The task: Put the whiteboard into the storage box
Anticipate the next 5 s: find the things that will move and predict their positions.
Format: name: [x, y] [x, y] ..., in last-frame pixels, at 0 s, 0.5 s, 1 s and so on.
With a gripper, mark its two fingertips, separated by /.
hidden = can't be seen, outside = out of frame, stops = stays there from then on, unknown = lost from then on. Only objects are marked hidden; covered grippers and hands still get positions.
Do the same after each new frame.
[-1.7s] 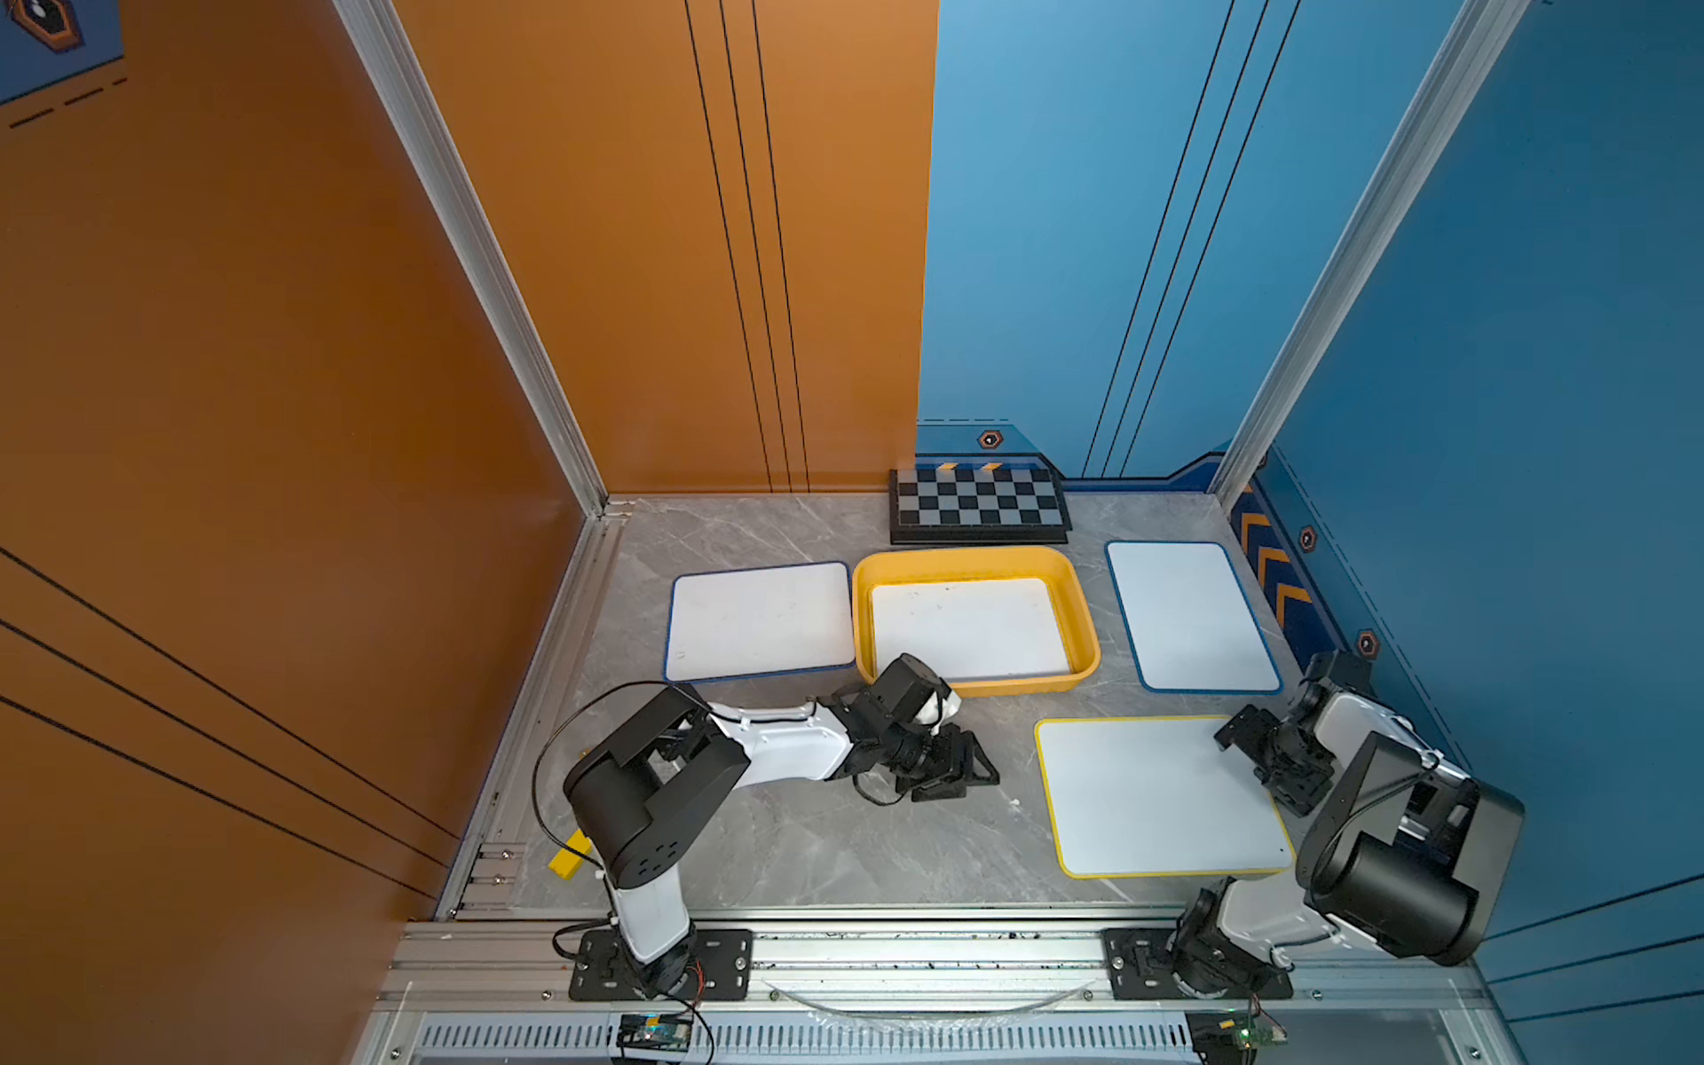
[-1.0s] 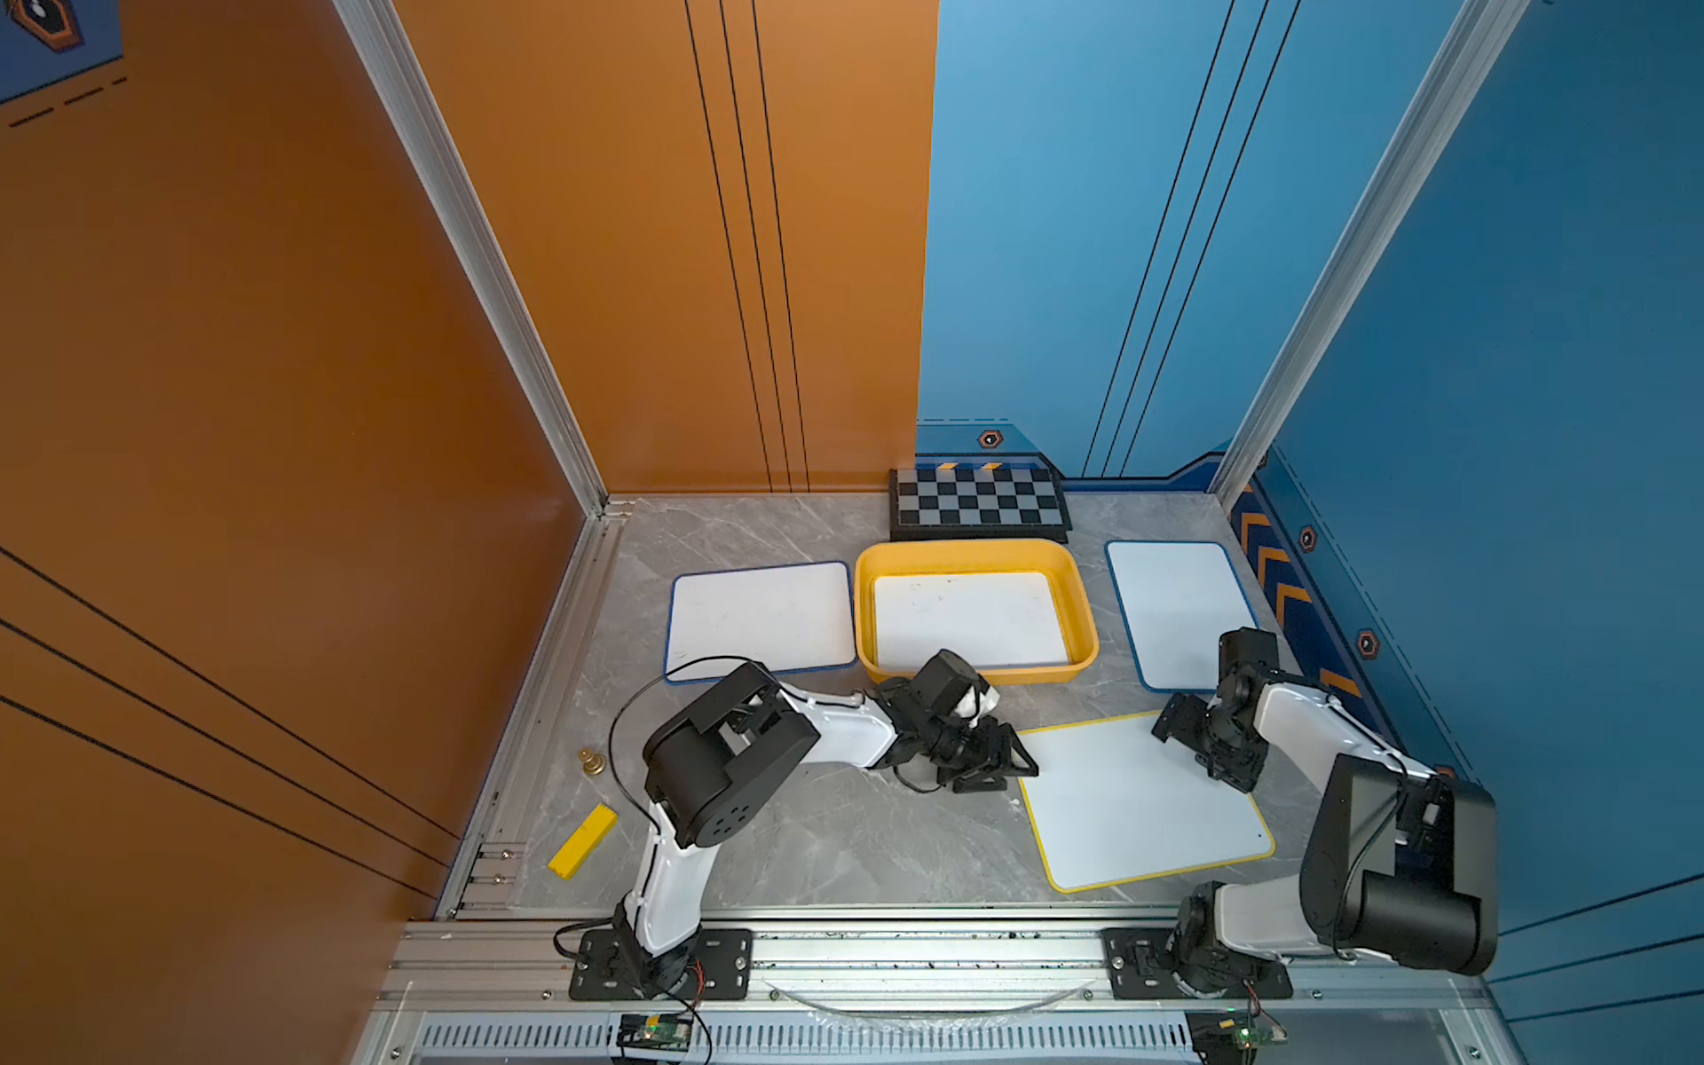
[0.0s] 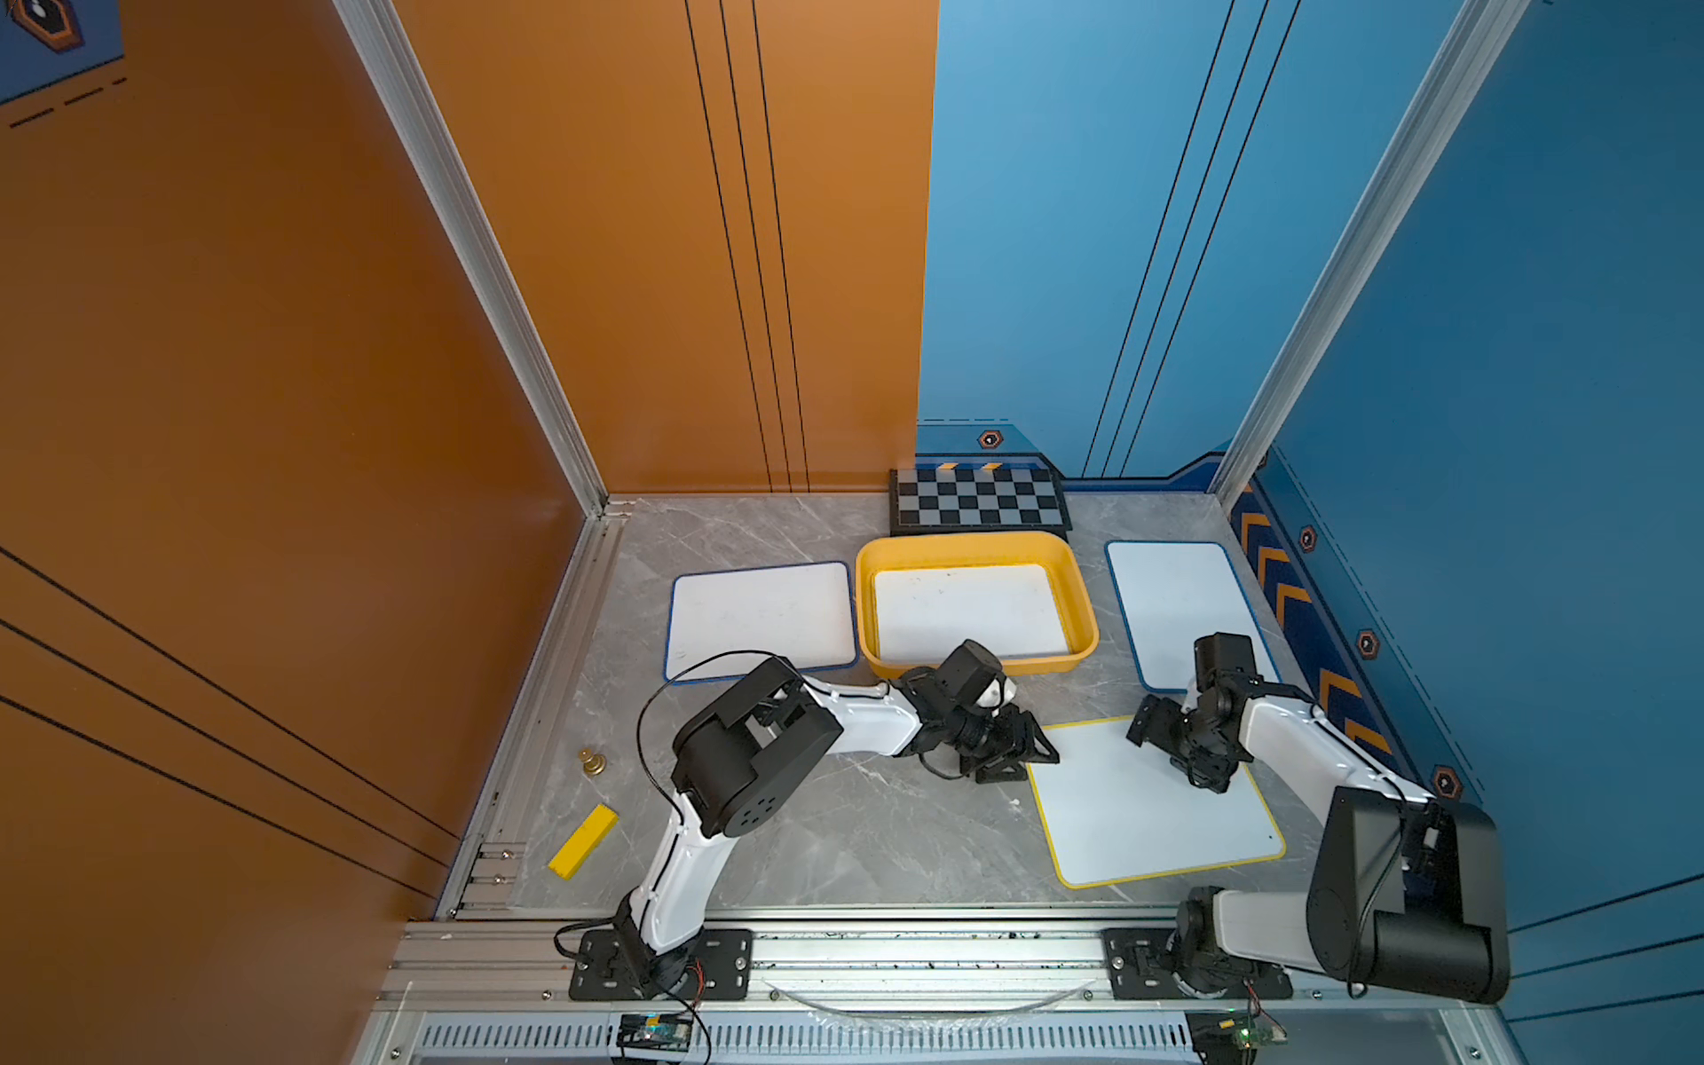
yellow-framed whiteboard: [1150, 796] [1150, 796] [1151, 796] [1153, 793] [1153, 793] [1149, 793] [1126, 790] [1080, 775] [1008, 779] [965, 787] [956, 791]
robot's left gripper: [1029, 775]/[1059, 760] [1022, 768]/[1057, 758] [1009, 783]/[1048, 777] [1008, 808]/[1049, 804] [1014, 817]/[1054, 812] [1025, 813]/[1063, 806] [1012, 791]/[1049, 780] [970, 780]/[1007, 768] [899, 774]/[937, 761] [848, 772]/[890, 765] [812, 771]/[859, 766]
robot's right gripper: [1130, 736]/[1184, 769] [1086, 742]/[1137, 771] [1165, 735]/[1214, 781] [1206, 739]/[1252, 792] [1219, 745]/[1269, 797] [1204, 738]/[1256, 785] [1176, 720]/[1226, 763] [1124, 726]/[1179, 756] [1053, 750]/[1111, 769] [1008, 769]/[1066, 782] [1046, 760]/[1104, 782]

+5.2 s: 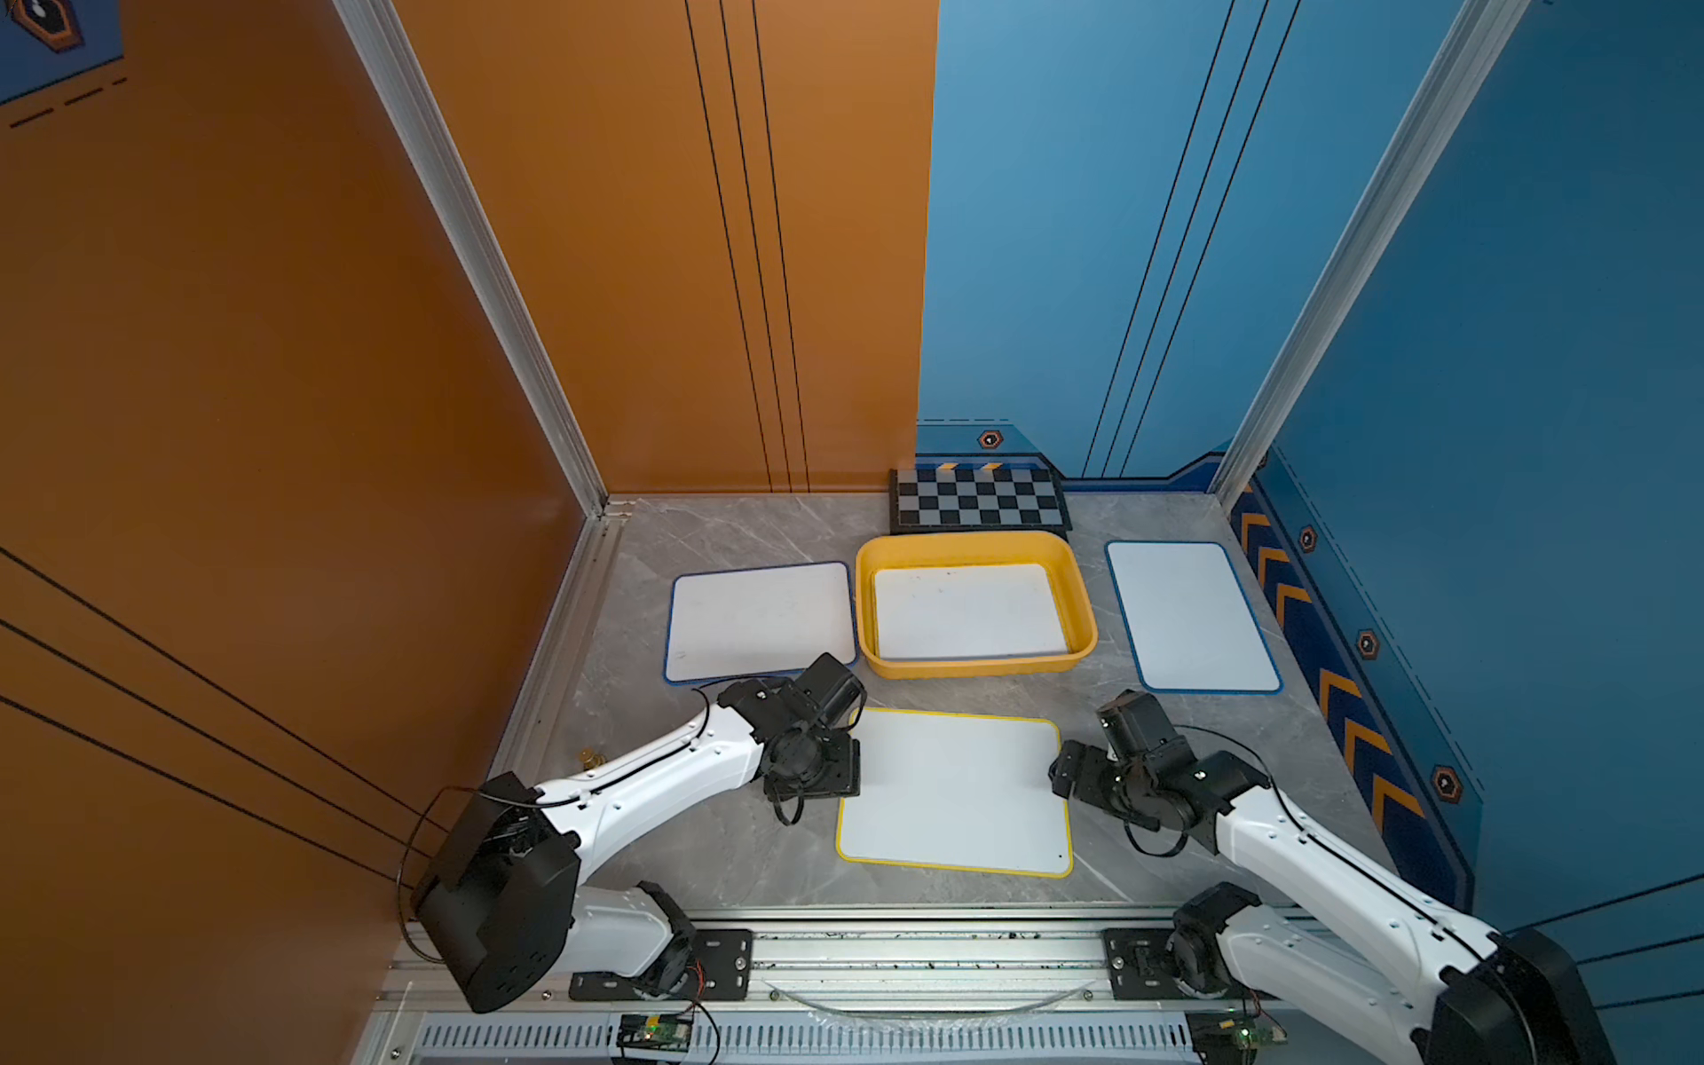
robot's left gripper: [807, 786]/[855, 783] [802, 802]/[852, 800] [820, 819]/[870, 820] [851, 820]/[900, 817] [867, 823]/[910, 810] [885, 816]/[923, 802] [857, 818]/[894, 802] [817, 832]/[854, 813] [838, 819]/[877, 801] [852, 811]/[884, 791] [850, 810]/[875, 791]
robot's right gripper: [1051, 771]/[1110, 794] [1039, 793]/[1100, 810] [1027, 802]/[1089, 816] [1012, 795]/[1074, 808] [1022, 776]/[1083, 789] [1019, 773]/[1080, 787] [998, 777]/[1056, 792] [997, 778]/[1054, 793] [1001, 773]/[1059, 789] [1008, 759]/[1063, 774] [1014, 768]/[1067, 788]

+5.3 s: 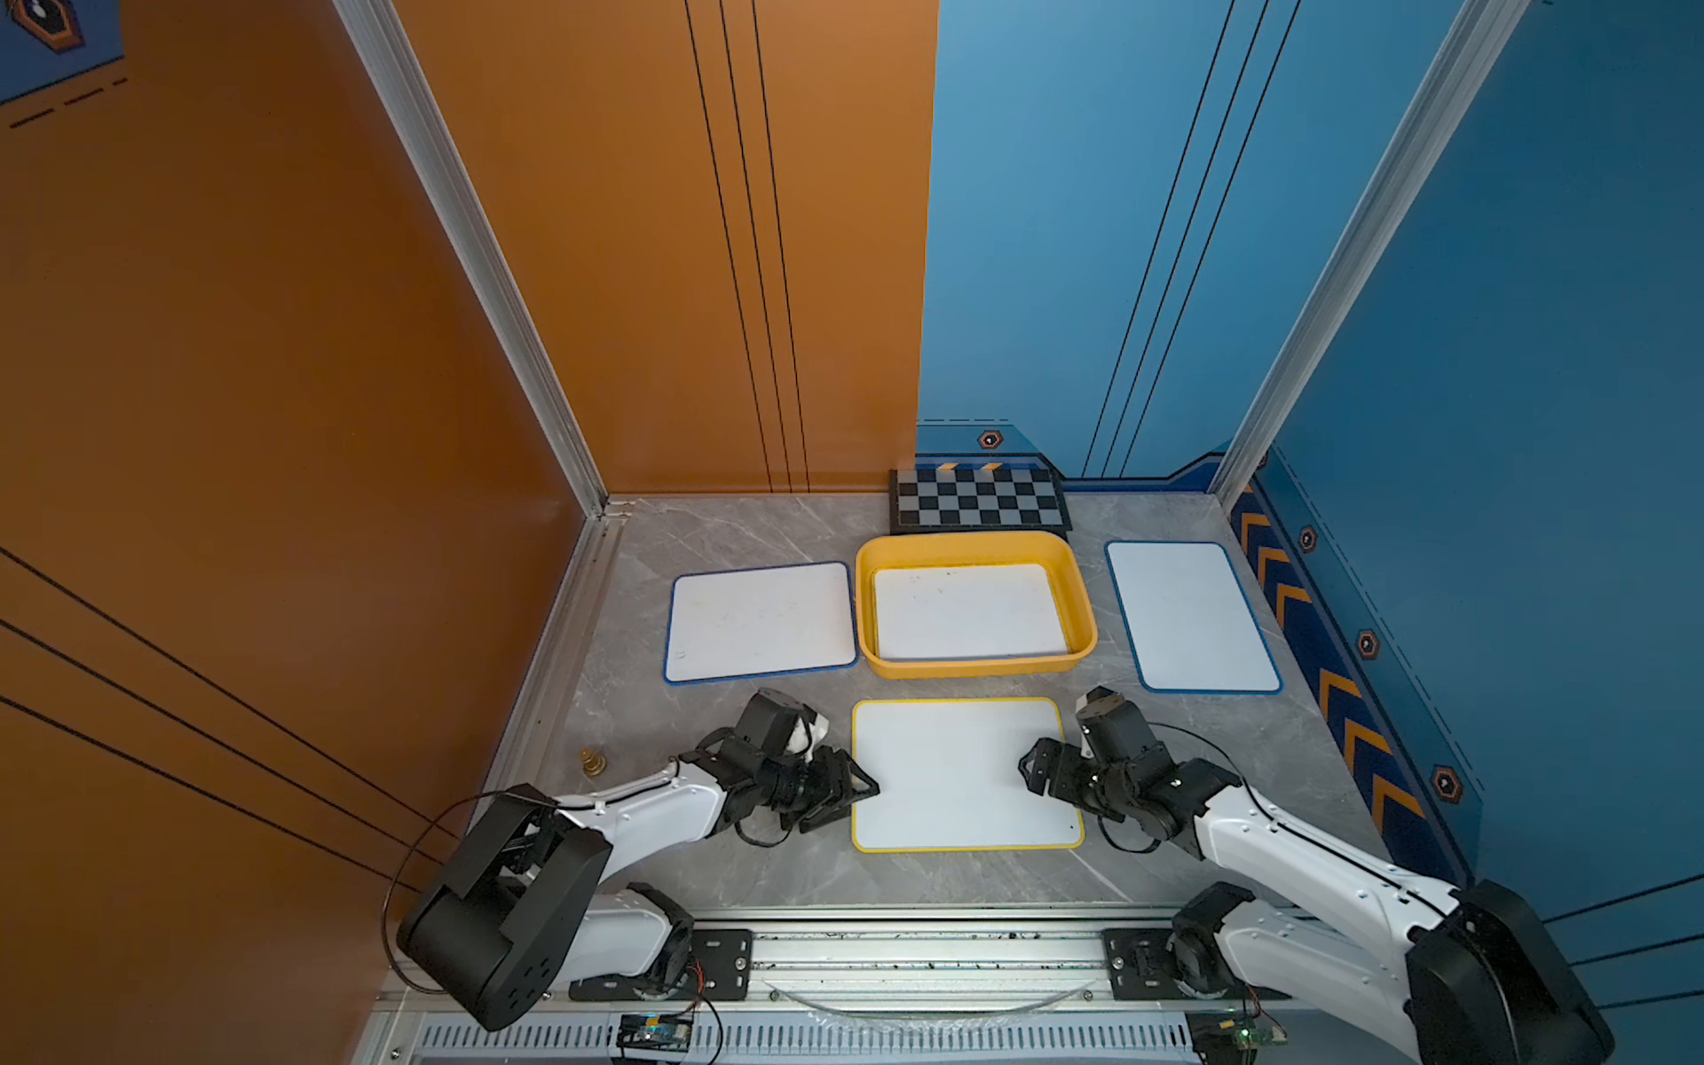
yellow-framed whiteboard: [964, 772] [962, 772] [957, 770] [937, 759] [936, 764] [940, 760] [940, 755] [942, 747] [940, 744] [925, 751] [922, 709]
robot's left gripper: [854, 810]/[880, 791] [821, 808]/[865, 796] [855, 815]/[903, 809] [871, 813]/[904, 796] [858, 800]/[886, 781] [860, 793]/[877, 781] [867, 791]/[878, 784] [881, 772]/[884, 770] [880, 766]/[882, 765] [867, 775]/[868, 774] [860, 734]/[862, 734]
robot's right gripper: [1018, 767]/[1071, 787] [1034, 771]/[1083, 797] [1025, 781]/[1076, 802] [998, 768]/[1049, 783] [1007, 784]/[1057, 805] [1007, 784]/[1057, 805] [1005, 781]/[1053, 802] [1003, 778]/[1051, 799] [1009, 773]/[1055, 798] [1052, 760]/[1101, 793] [1065, 746]/[1114, 781]

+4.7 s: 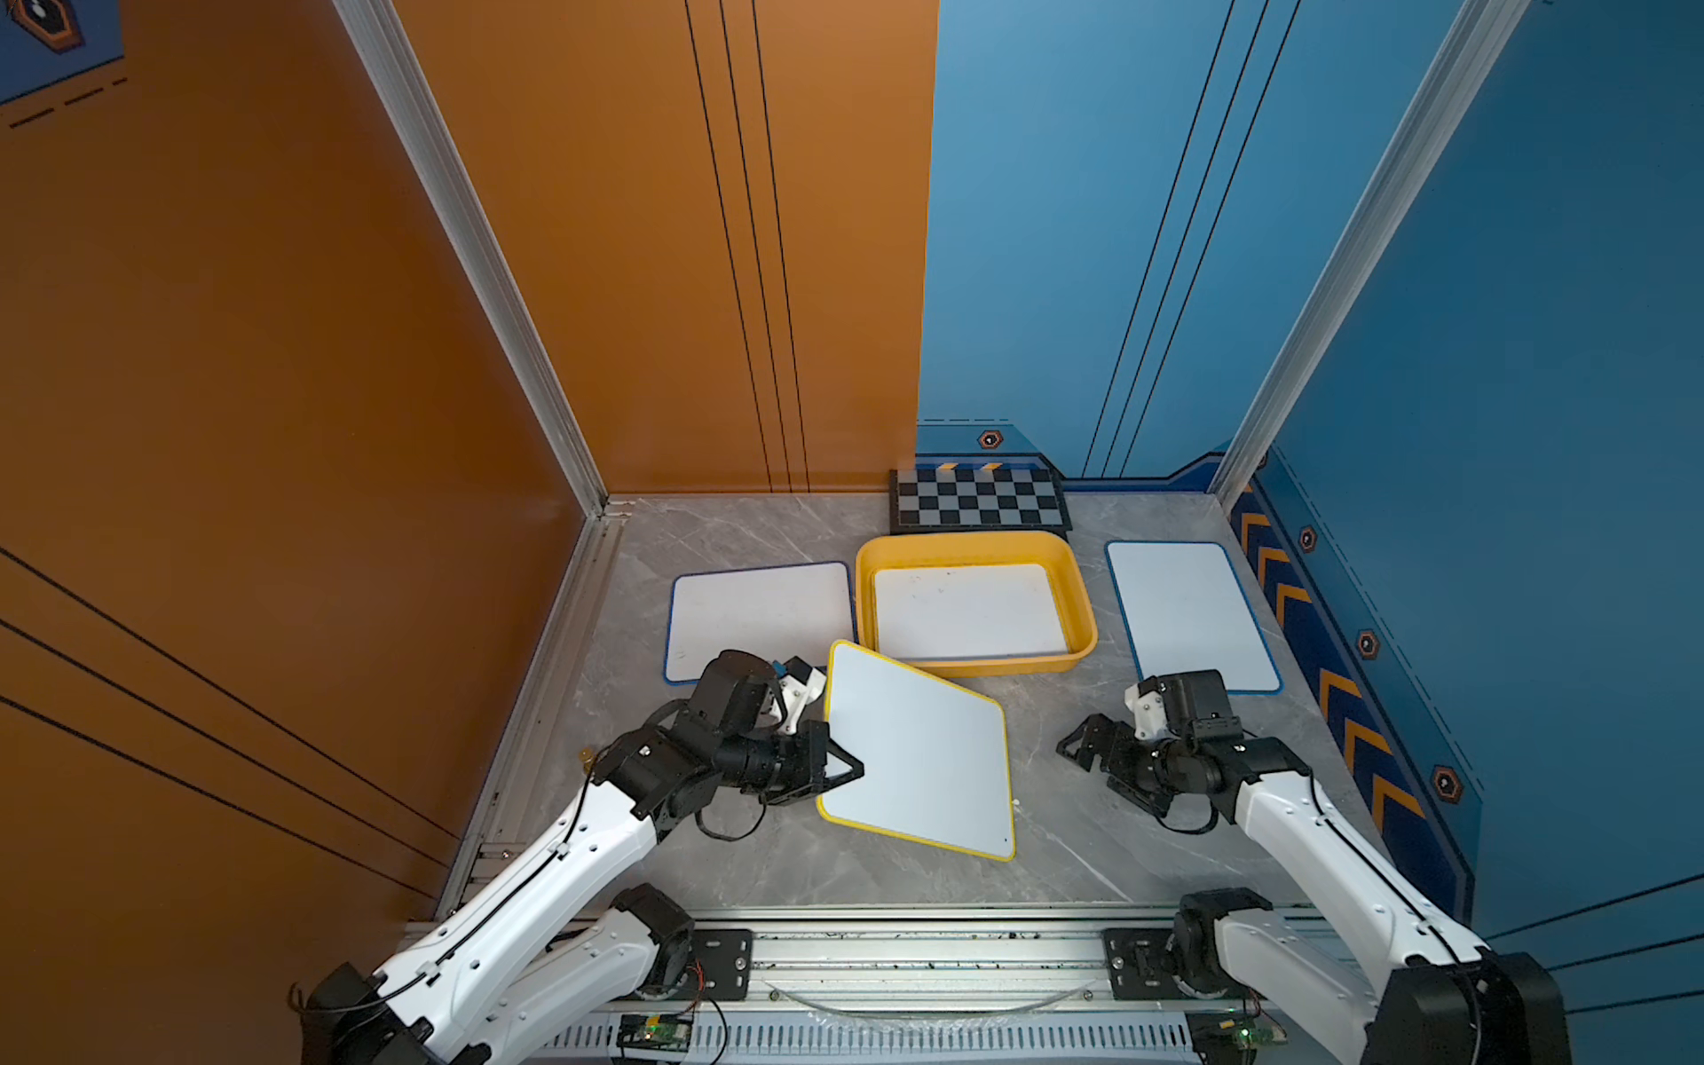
yellow-framed whiteboard: [919, 753] [924, 679] [941, 618] [951, 570] [958, 571] [967, 586] [972, 592] [972, 602] stops
robot's left gripper: [861, 771]/[862, 770] [861, 702]/[863, 702] [890, 619]/[892, 618] [898, 574]/[899, 572] [918, 576]/[920, 574] [926, 588]/[927, 587] [927, 603]/[934, 597] [911, 630]/[925, 618] [888, 644]/[905, 634] stops

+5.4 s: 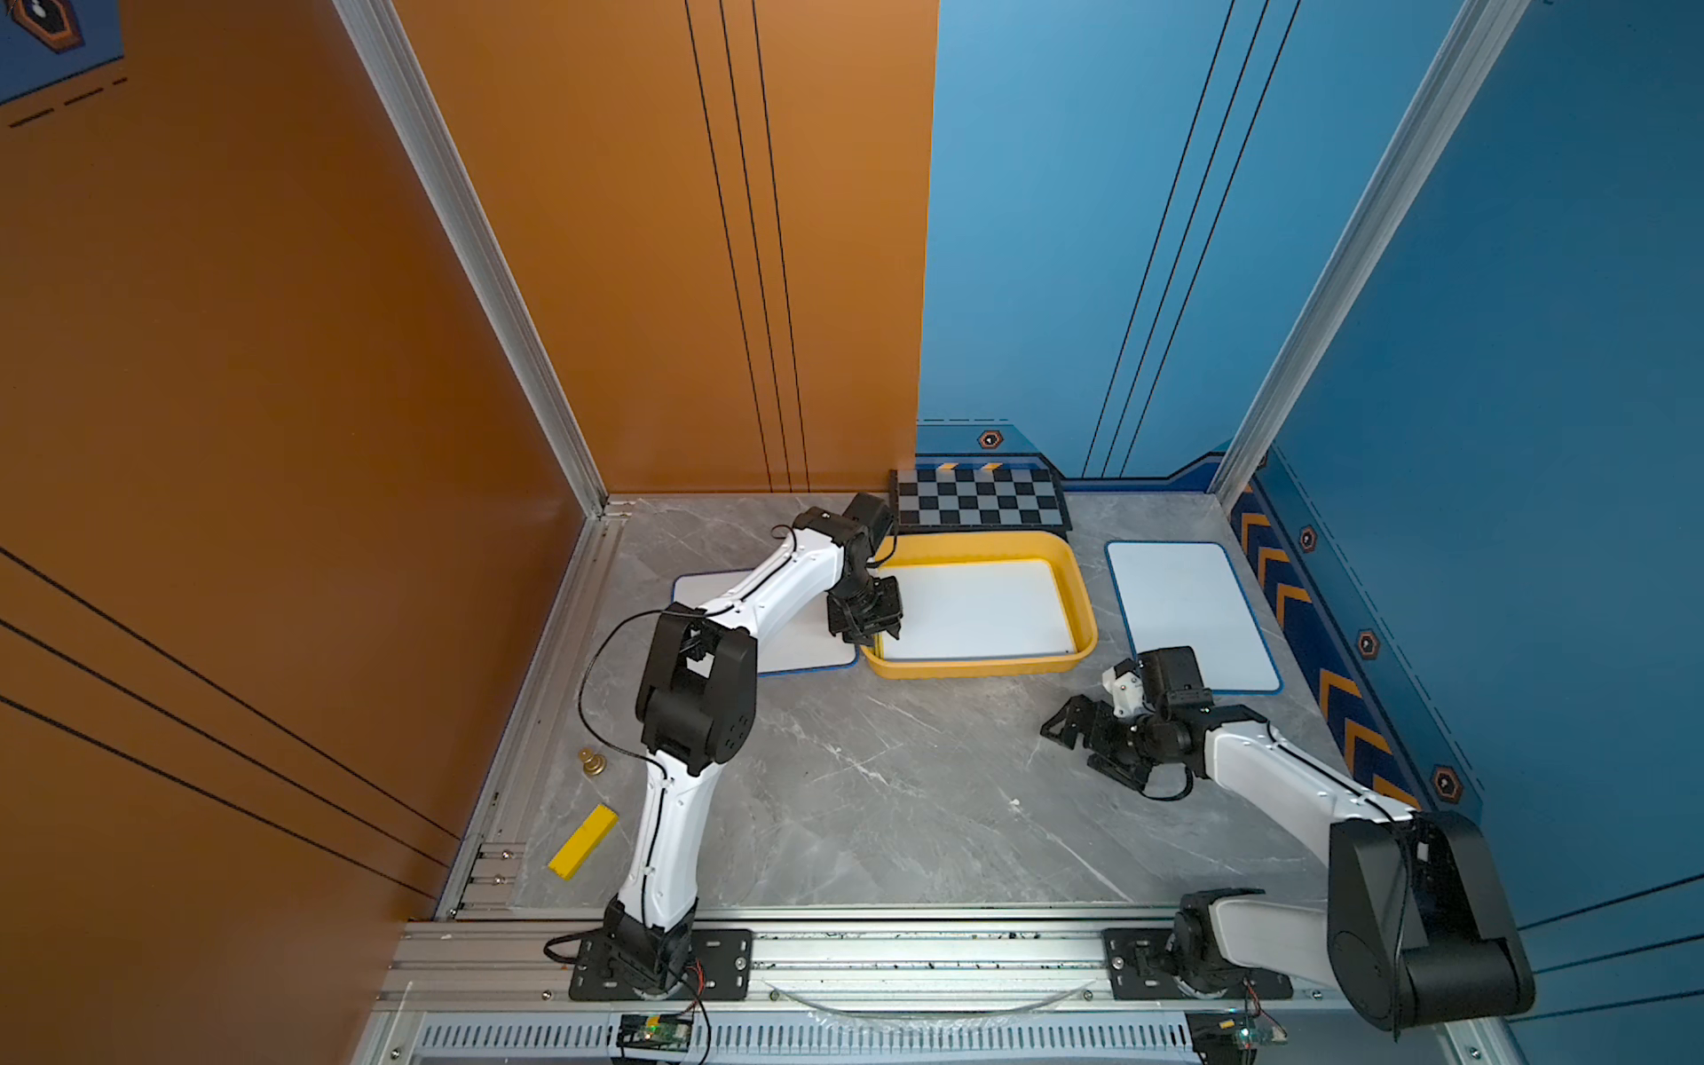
blue-framed whiteboard: [762, 620] [762, 620] [762, 620] [762, 620] [762, 620] [764, 637] [759, 676] [756, 692] [759, 706] stops
robot's left gripper: [875, 641]/[899, 635] [820, 637]/[842, 633] [796, 672]/[810, 669] [814, 663]/[825, 658] [828, 655]/[839, 650] [821, 685]/[829, 682] [820, 746]/[829, 744] [841, 765]/[849, 763] [815, 780]/[827, 778] [695, 709]/[718, 697] [651, 680]/[672, 665]
robot's right gripper: [1043, 731]/[1088, 762] [1039, 732]/[1085, 761] [1028, 737]/[1077, 763] [1028, 736]/[1077, 763] [1023, 736]/[1072, 762] [1017, 737]/[1068, 762] [995, 742]/[1045, 763] [960, 755]/[1011, 770] [919, 759]/[971, 769] [863, 744]/[913, 757] [831, 740]/[881, 755]

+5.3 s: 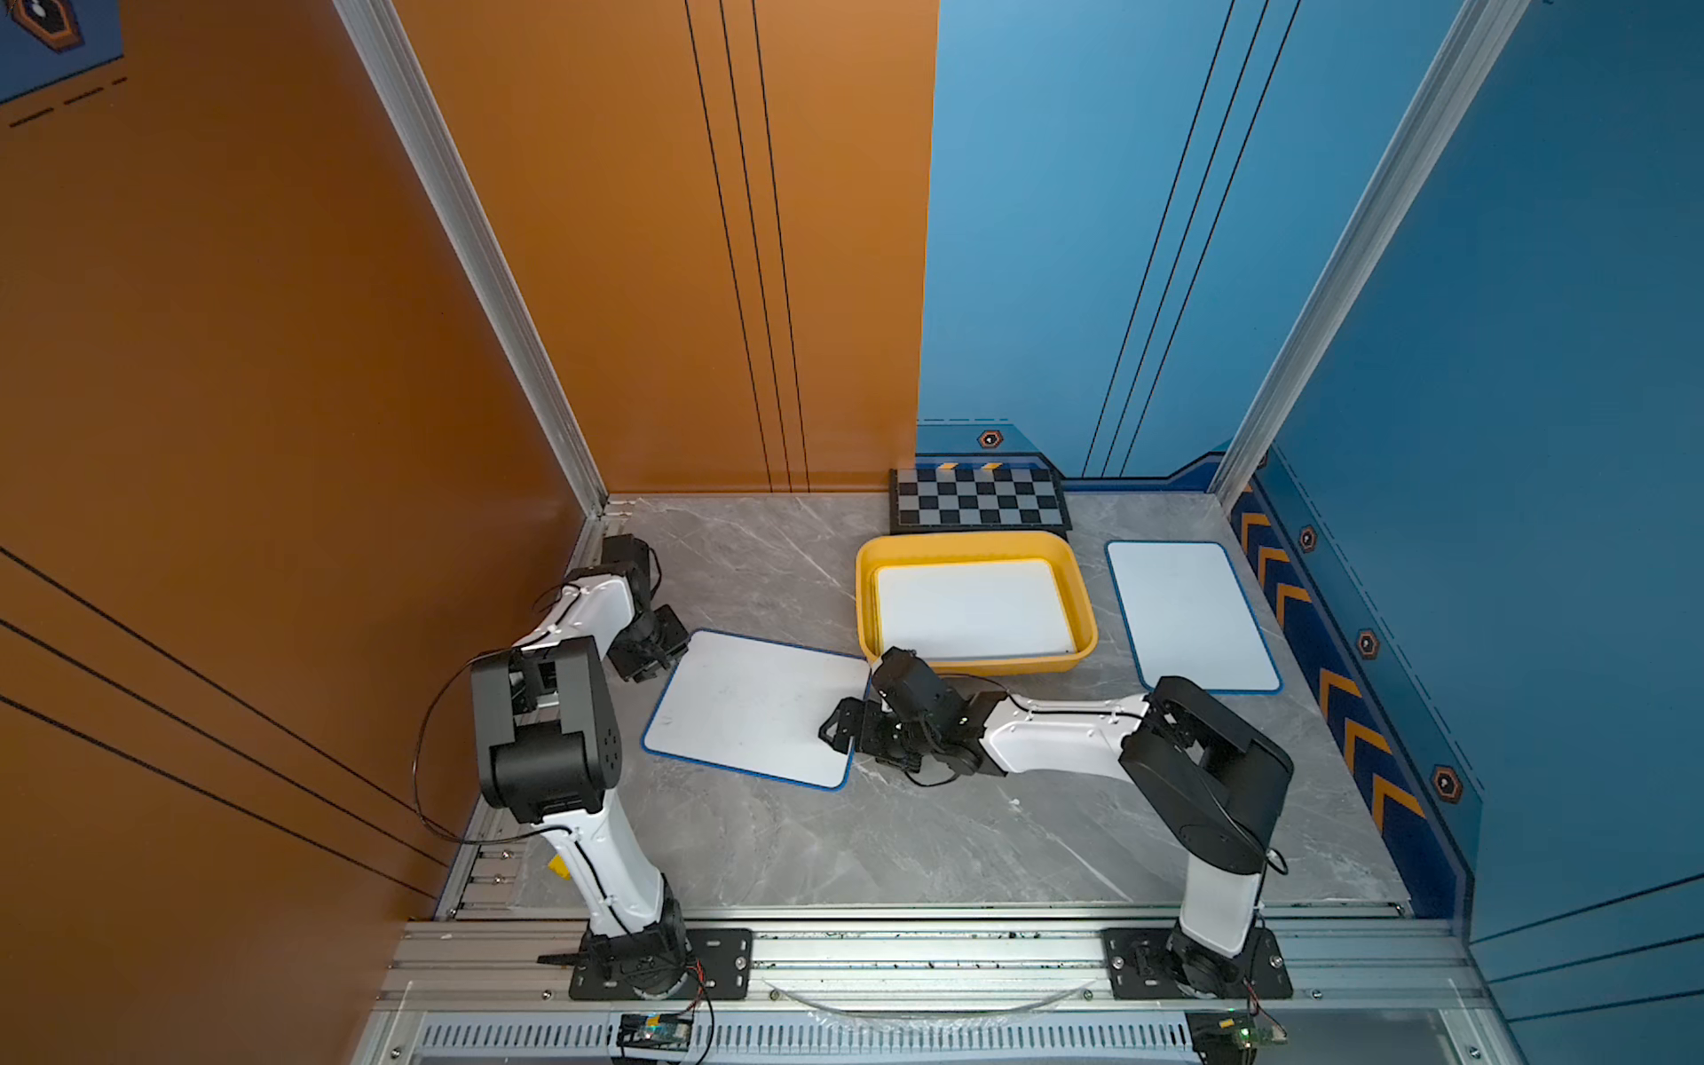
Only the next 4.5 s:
blue-framed whiteboard: [759, 708] [759, 708] [767, 711] [791, 735] [825, 753] [881, 772] [921, 767] stops
robot's left gripper: [655, 672]/[676, 659] [660, 673]/[680, 660] [674, 686]/[695, 673] [691, 717]/[712, 705] [724, 738]/[746, 728] [771, 771]/[794, 762] [813, 761]/[835, 753] [855, 683]/[879, 673] [874, 666]/[896, 656] [877, 660]/[886, 656]
robot's right gripper: [822, 734]/[872, 749] [819, 732]/[868, 747] [823, 739]/[872, 753] [843, 763]/[894, 774] [880, 780]/[934, 791] [953, 766]/[1004, 788] [989, 763]/[1040, 789] [999, 753]/[1050, 780] stops

